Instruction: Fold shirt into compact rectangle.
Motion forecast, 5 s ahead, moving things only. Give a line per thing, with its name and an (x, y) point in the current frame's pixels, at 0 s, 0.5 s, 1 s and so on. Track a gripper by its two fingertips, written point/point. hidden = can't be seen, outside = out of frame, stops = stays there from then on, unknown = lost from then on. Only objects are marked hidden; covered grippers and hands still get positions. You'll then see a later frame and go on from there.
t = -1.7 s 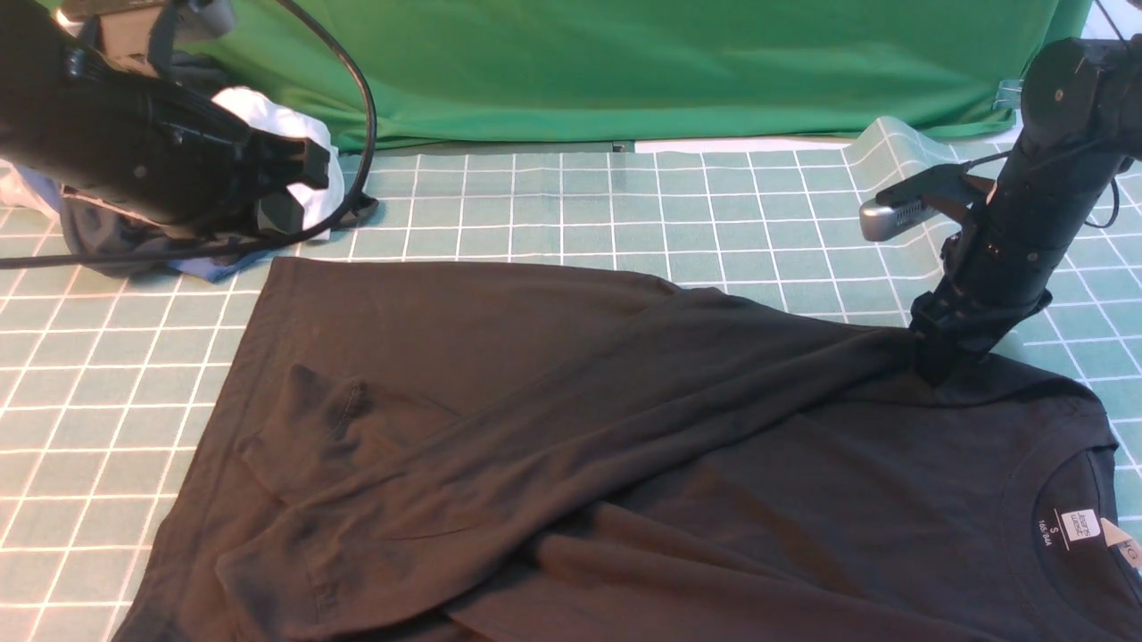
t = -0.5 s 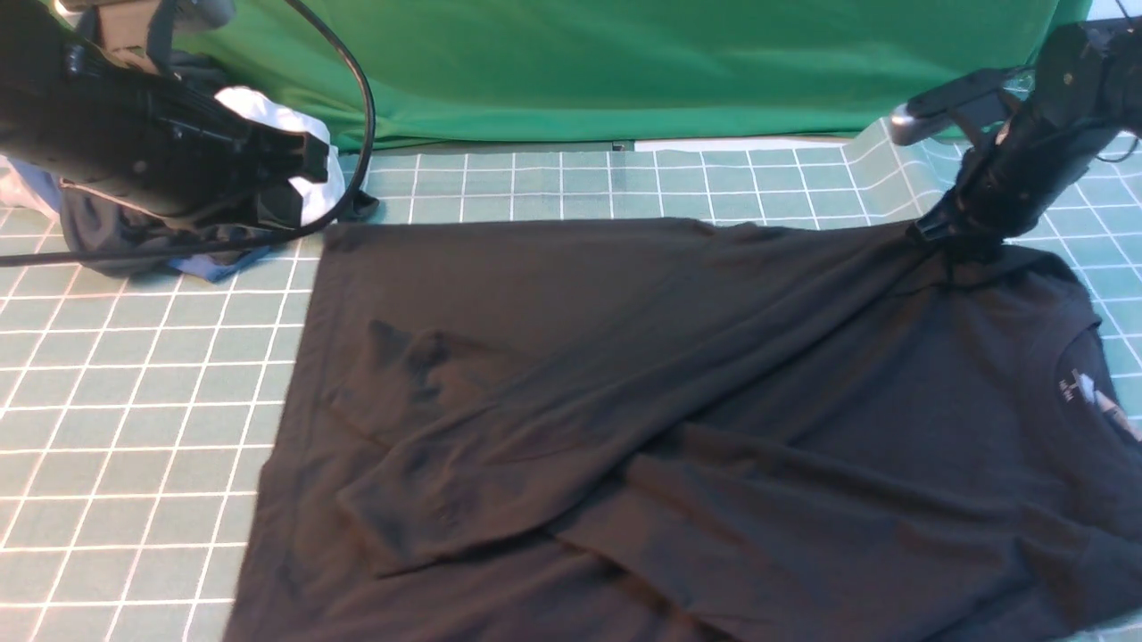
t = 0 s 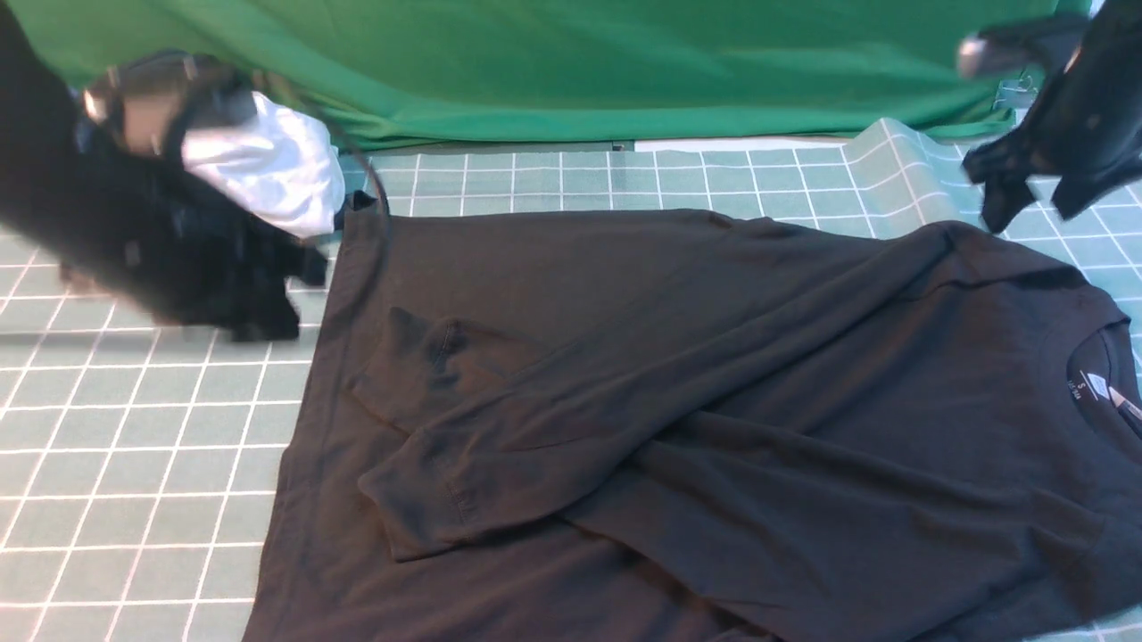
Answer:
dark long-sleeved shirt: (696, 437) (696, 437) (696, 437) (696, 437) (696, 437) (696, 437) (696, 437) (696, 416) (696, 383) (700, 334) (706, 307)
robot's left gripper: (286, 338)/(287, 338) outside outside outside outside (250, 576)/(252, 575) (282, 567)/(284, 567) (255, 584)/(257, 584) (253, 349)/(255, 349) (327, 151)/(328, 150) (340, 154)/(341, 153)
robot's right gripper: (1001, 224)/(1060, 210) (1124, 200)/(1130, 199) (1081, 229)/(1086, 228) (1060, 237)/(1068, 236) (1091, 248)/(1101, 246) (988, 528)/(999, 515) outside/(949, 601) (925, 635)/(934, 601) (907, 443)/(908, 440) (878, 271)/(879, 269) (849, 220)/(851, 218)

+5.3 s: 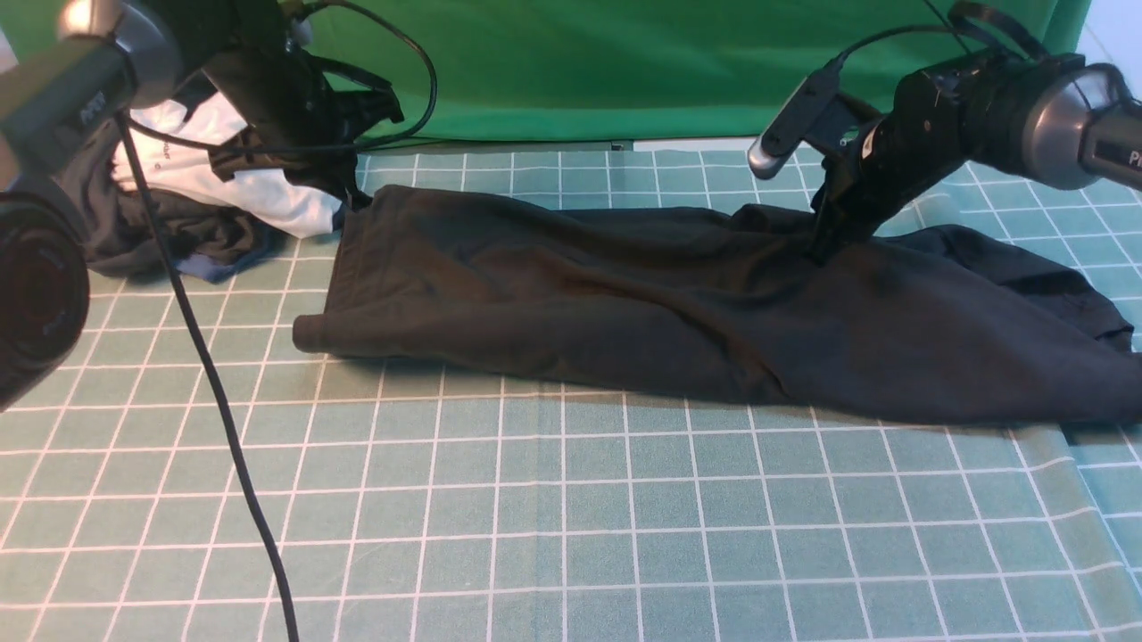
robot's left gripper: (348, 185)/(350, 184) (349, 159)/(358, 158) (366, 199)/(421, 198) (403, 200)/(410, 199) (345, 154)/(345, 155) (320, 174)/(328, 176) (239, 96)/(291, 107) (435, 259)/(435, 259) (435, 250)/(435, 250) (399, 310)/(400, 310) (346, 320)/(346, 320)
robot's right gripper: (826, 229)/(836, 214) (863, 157)/(905, 127) (878, 169)/(906, 152) (872, 172)/(900, 156) (874, 178)/(902, 161) (872, 181)/(905, 160) (886, 241)/(941, 206) (854, 268)/(889, 246) (867, 202)/(869, 201) (868, 177)/(870, 176) (909, 165)/(965, 138)

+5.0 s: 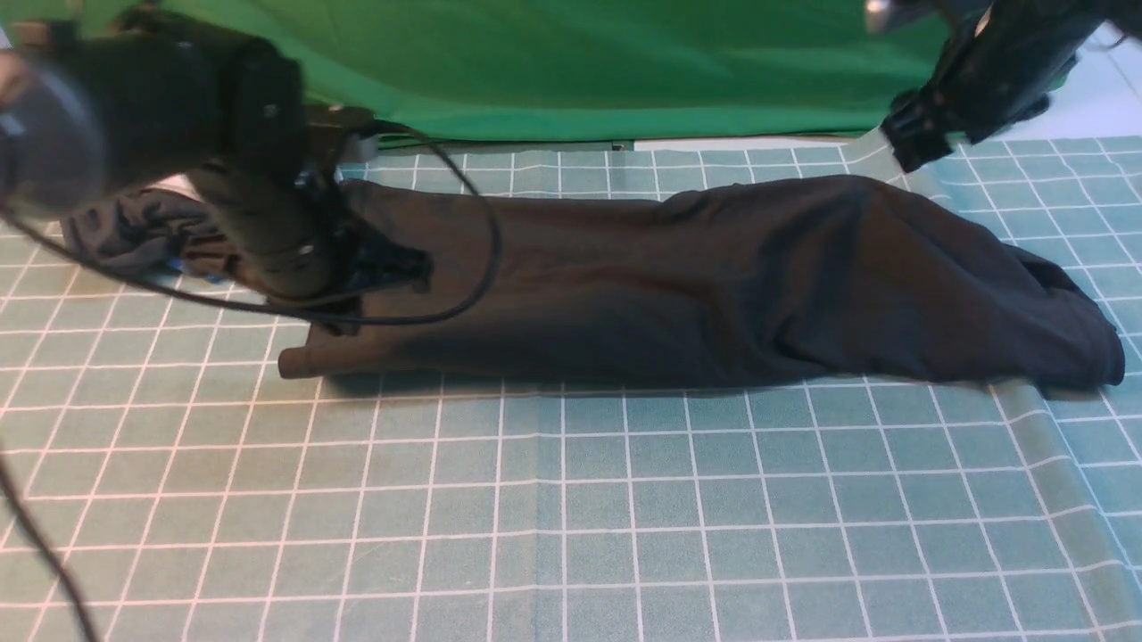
dark long-sleeved shirt: (705, 289) (705, 289) (706, 290) (661, 311) (583, 342) (569, 351) (555, 360) (552, 371) stops
robot's left gripper: (346, 320)/(346, 320) (294, 315)/(349, 314) (310, 388)/(391, 378) (308, 378)/(313, 378) (129, 416)/(136, 415) (115, 409)/(121, 409) (117, 410)/(123, 410) (129, 412)/(135, 412) stops
robot's right gripper: (909, 165)/(965, 138) (1009, 92)/(1012, 91) (1029, 57)/(1034, 56) (1043, 54)/(1050, 51) (1069, 314)/(1109, 307) (927, 378)/(977, 370) (943, 365)/(947, 364) (1016, 348)/(1022, 347) (980, 311)/(1012, 304) (896, 335)/(920, 324) (922, 307)/(924, 306)

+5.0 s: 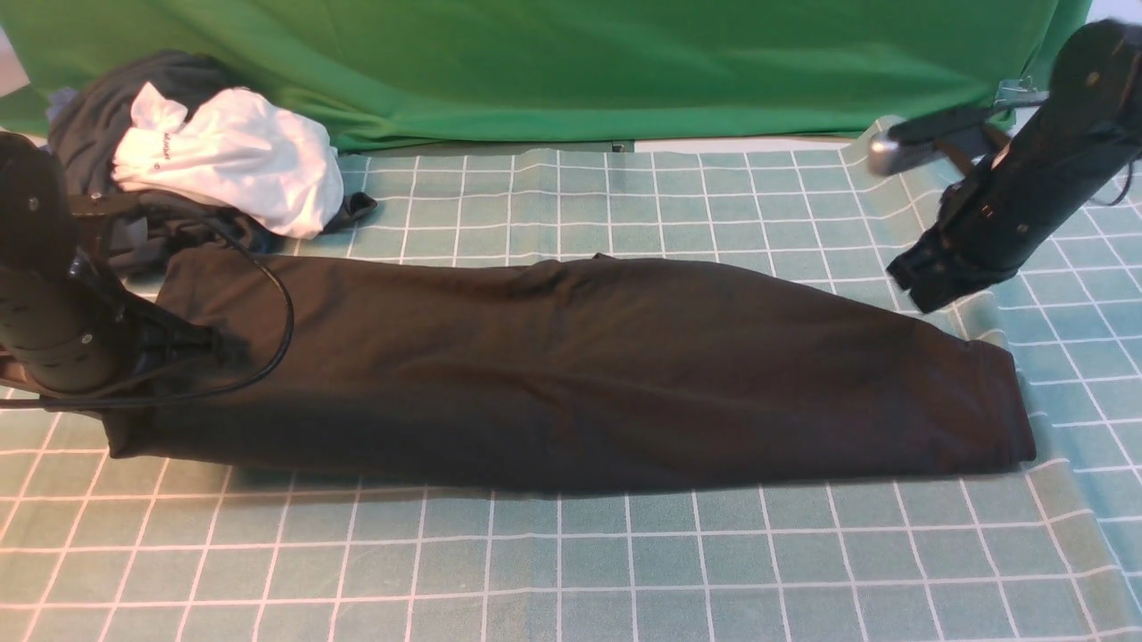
dark long-sleeved shirt: (553, 374) (550, 376) (546, 378) (546, 378) (546, 378) (546, 378) (546, 378) (592, 371) (687, 371) (570, 371) (515, 376)
robot's left gripper: (132, 410)/(138, 410) (115, 411)/(148, 410) (128, 409)/(197, 402) (210, 378)/(210, 378) (142, 311)/(143, 311) (98, 289)/(100, 289) (103, 306)/(104, 306) (104, 307)/(105, 307) (104, 304)/(106, 304) (119, 299)/(120, 299) (132, 296)/(133, 296)
robot's right gripper: (922, 307)/(924, 306) (919, 321)/(938, 313) (908, 335)/(913, 333) (944, 297)/(946, 296) (969, 344)/(1023, 332) (952, 415)/(1007, 405) (972, 413)/(982, 411) (1037, 332)/(1043, 330) (1136, 256)/outside (700, 174)/(706, 174) (384, 247)/(391, 246)

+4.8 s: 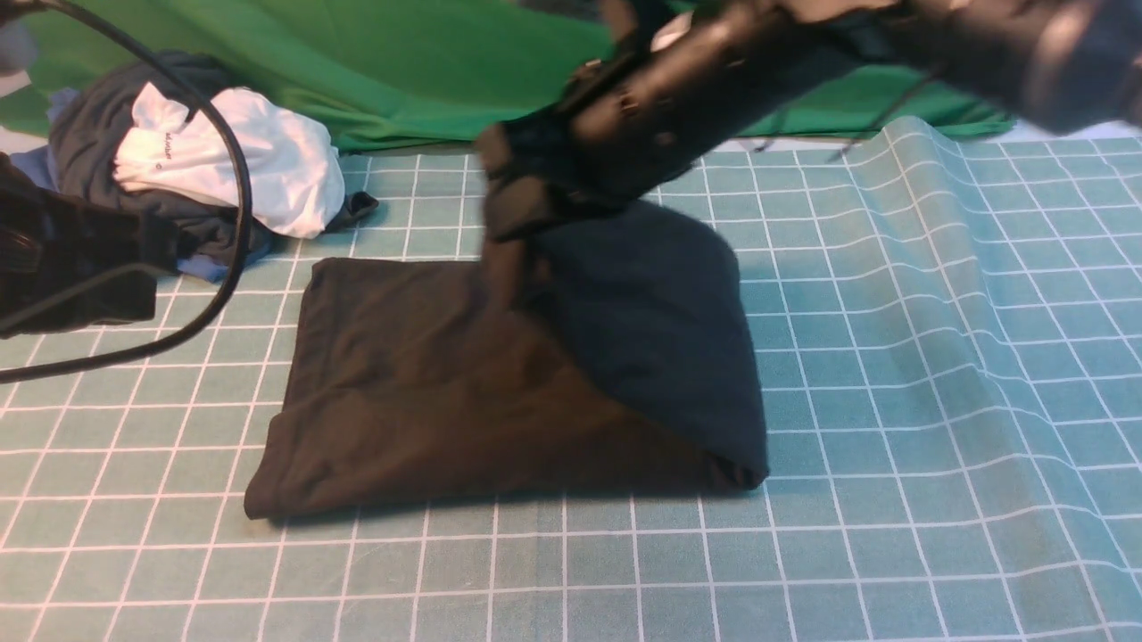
dark long-sleeved shirt: (521, 374) (507, 379) (493, 383) (478, 387) (478, 387) (478, 387) (479, 388) (480, 391) (480, 391) (502, 382) (555, 366)
robot's left gripper: (131, 297)/(132, 296) (132, 293)/(133, 293) (132, 292)/(134, 292) (158, 271)/(159, 271) (312, 335)/(313, 335) (319, 456)/(320, 456) (293, 448)/(294, 448) (267, 446)/(268, 446) (170, 384)/(172, 383) (126, 516)/(127, 516) (135, 513)/(136, 513)
robot's right gripper: (487, 228)/(494, 227) (312, 301)/(318, 301) (254, 401)/(292, 398) (433, 181)/(444, 179) (739, 207)/(742, 205) (753, 320)/(755, 319) (671, 353)/(674, 352) (722, 439)/(725, 438) (696, 274)/(733, 264) (638, 329)/(689, 322) (740, 305)/(747, 304)

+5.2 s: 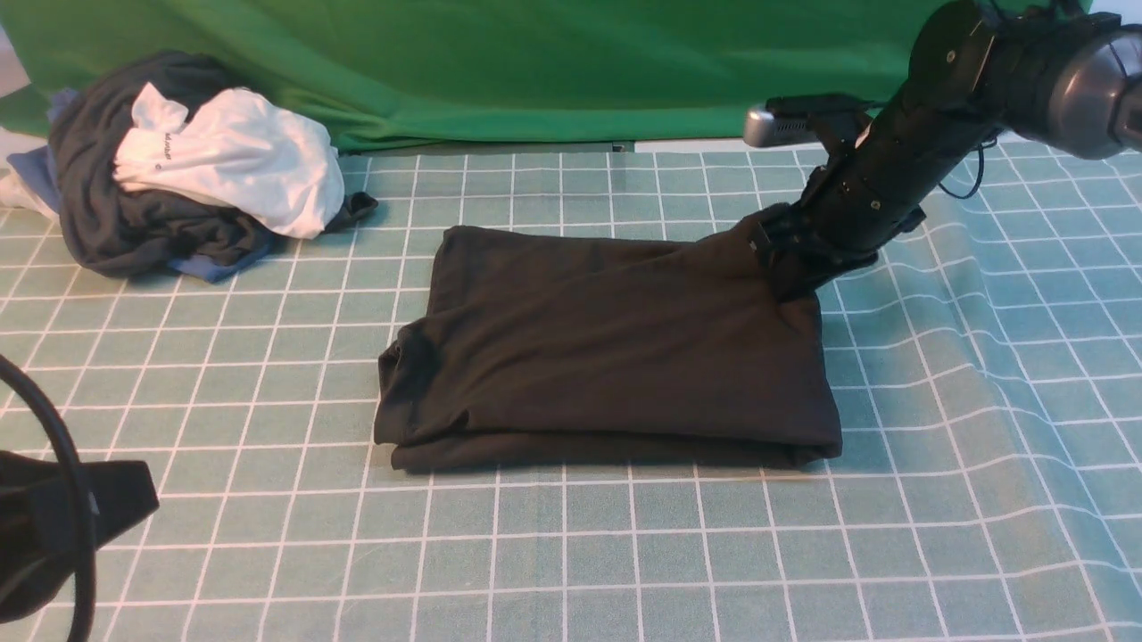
robot's left gripper: (133, 489)/(134, 489) (132, 493)/(133, 493) (121, 462)/(122, 461) (100, 366)/(101, 366) (95, 350)/(97, 350) (46, 326)/(48, 326) (95, 518)/(97, 519) (77, 541)/(79, 541) stops
robot's right gripper: (777, 295)/(791, 292) (879, 139)/(885, 137) outside outside outside outside outside outside outside outside outside

